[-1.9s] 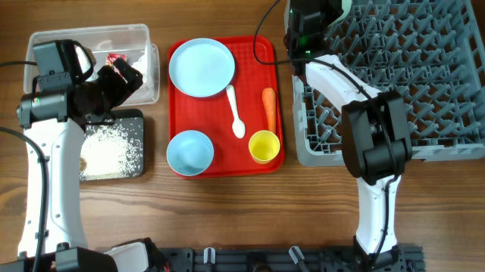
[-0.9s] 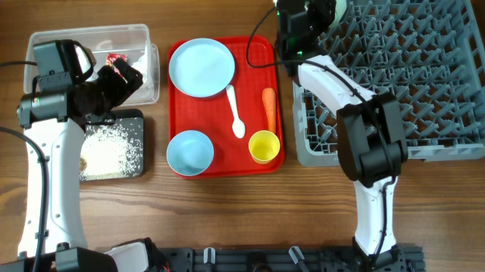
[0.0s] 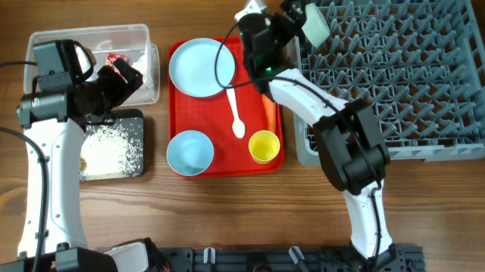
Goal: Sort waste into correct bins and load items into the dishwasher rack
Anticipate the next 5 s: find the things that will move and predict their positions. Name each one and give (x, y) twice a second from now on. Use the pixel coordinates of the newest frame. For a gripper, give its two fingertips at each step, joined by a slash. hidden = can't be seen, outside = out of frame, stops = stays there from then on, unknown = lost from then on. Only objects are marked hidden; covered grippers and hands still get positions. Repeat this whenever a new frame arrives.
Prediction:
light blue bowl: (190, 153) (190, 153) (190, 153) (188, 151) (185, 149) (247, 92) (312, 46) (373, 44) (361, 48) (350, 51) (343, 56)
robot's right gripper: (284, 22)/(303, 0) (233, 60)/(264, 34) (205, 106)/(224, 101) (204, 136)/(217, 135) (207, 139)/(207, 139) (226, 99)/(226, 99) (362, 48)/(363, 48) (379, 43)/(379, 43) (362, 40)/(363, 39) (353, 41)/(353, 41) (340, 44)/(340, 44)

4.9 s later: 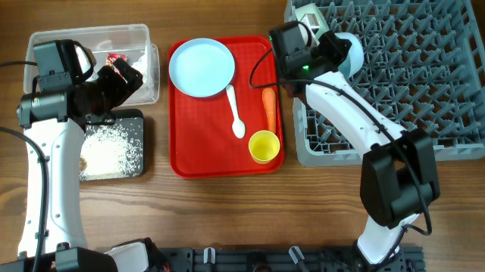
light blue bowl: (346, 54) (337, 59) (328, 68) (320, 80) (317, 87) (317, 87) hidden (317, 87) stops
light blue plate: (202, 67) (202, 67) (202, 67) (202, 67) (202, 67) (202, 67) (202, 67) (202, 67) (202, 67) (204, 70) (216, 51)
robot's right gripper: (349, 42)/(349, 42) (327, 49)/(333, 41) (317, 51)/(326, 39) (298, 49)/(313, 33) (242, 56)/(277, 34) (212, 59)/(249, 48) (221, 71)/(250, 74) (216, 78)/(235, 80) (231, 70)/(244, 73) (237, 73)/(240, 74) (241, 73)/(241, 73)

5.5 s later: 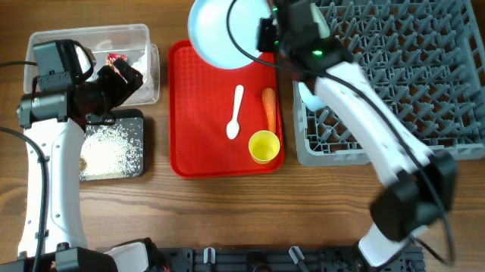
light blue plate: (230, 29) (327, 9) hidden (359, 25) (359, 36) (359, 46) stops
robot's left gripper: (113, 102)/(141, 75) (113, 102)/(141, 75) (113, 102)/(141, 75) (113, 102)/(141, 75) (113, 102)/(141, 75) (113, 102)/(141, 75) (113, 102)/(141, 75) (113, 102)/(141, 75) (113, 102)/(141, 75) (112, 97)/(140, 71) (139, 94)/(167, 71)
robot's right gripper: (278, 19)/(278, 19) outside (407, 3)/(407, 3) outside (378, 21)/(379, 20) (360, 15)/outside (283, 36)/(324, 14) (231, 70)/(260, 65) (238, 94)/(268, 92) (270, 92)/(307, 91) (329, 65)/(371, 73)

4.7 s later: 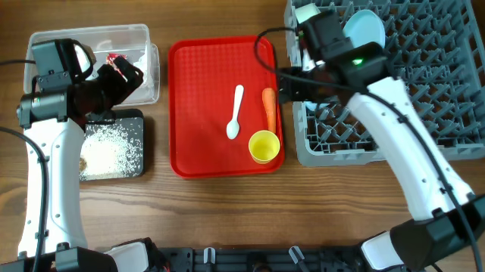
yellow cup: (264, 147) (264, 147) (264, 147) (265, 147) (265, 147) (262, 143) (253, 117) (245, 91) (236, 65) (237, 54) (239, 42)
robot's left gripper: (115, 99)/(142, 73) (172, 92)/(203, 78) (240, 130)/(266, 135) (252, 143)/(264, 146) (250, 141)/(255, 143) (250, 140)/(250, 140) (228, 78)/(228, 78) (225, 65)/(225, 65) (228, 65)/(228, 65) (228, 60)/(228, 60) (228, 45)/(228, 45)
robot's right gripper: (283, 86)/(321, 86) (326, 68)/(367, 74) (325, 68)/(365, 74) (326, 68)/(367, 74) (326, 68)/(367, 74) (326, 68)/(367, 74) (289, 45)/(323, 36) (256, 70)/(263, 49) (232, 81)/(235, 58) (237, 73)/(238, 47) (251, 57)/(248, 29)

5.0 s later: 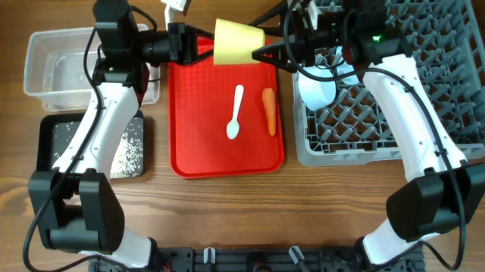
yellow cup: (239, 42) (245, 40) (244, 42) (286, 26) (333, 42) (346, 90) (343, 116) (333, 133) (324, 134) stops
robot's left gripper: (228, 45)/(228, 45) (236, 44)/(236, 44) (238, 46)/(238, 43) (238, 46)/(237, 42) (236, 46)/(236, 46) (227, 57)/(235, 52) (195, 83)/(215, 74) (190, 84)/(211, 74) (189, 85)/(212, 75) (193, 88)/(220, 80) (237, 96)/(269, 106)
robot's right gripper: (251, 57)/(248, 29) (246, 59)/(243, 35) (244, 61)/(241, 37) (283, 41)/(285, 23) (339, 44)/(352, 42) (339, 97)/(366, 99) (334, 112)/(362, 115) (324, 128)/(349, 131) (313, 122)/(348, 126) (308, 76)/(344, 77) (311, 68)/(347, 71)

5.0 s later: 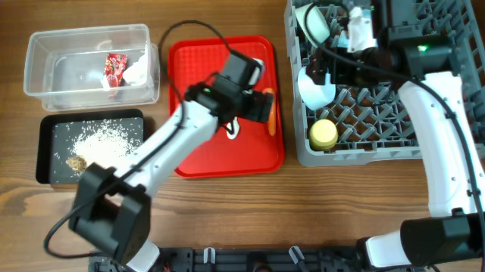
orange carrot: (270, 110) (270, 110) (271, 112) (264, 113) (260, 113) (258, 111) hidden (93, 127) (93, 139) (105, 135) (106, 135)
robot's left gripper: (237, 96)/(269, 106) (245, 93)/(273, 106) (254, 98)/(279, 112) (248, 106)/(270, 118) (255, 111)/(261, 114) (255, 107)/(258, 109) (184, 85)/(189, 84) (80, 127)/(84, 123) (94, 142)/(97, 138) (95, 150)/(109, 126) (99, 111)/(120, 91)
robot's right gripper: (311, 68)/(347, 71) (324, 64)/(360, 69) (324, 65)/(360, 69) (324, 70)/(360, 75) stops

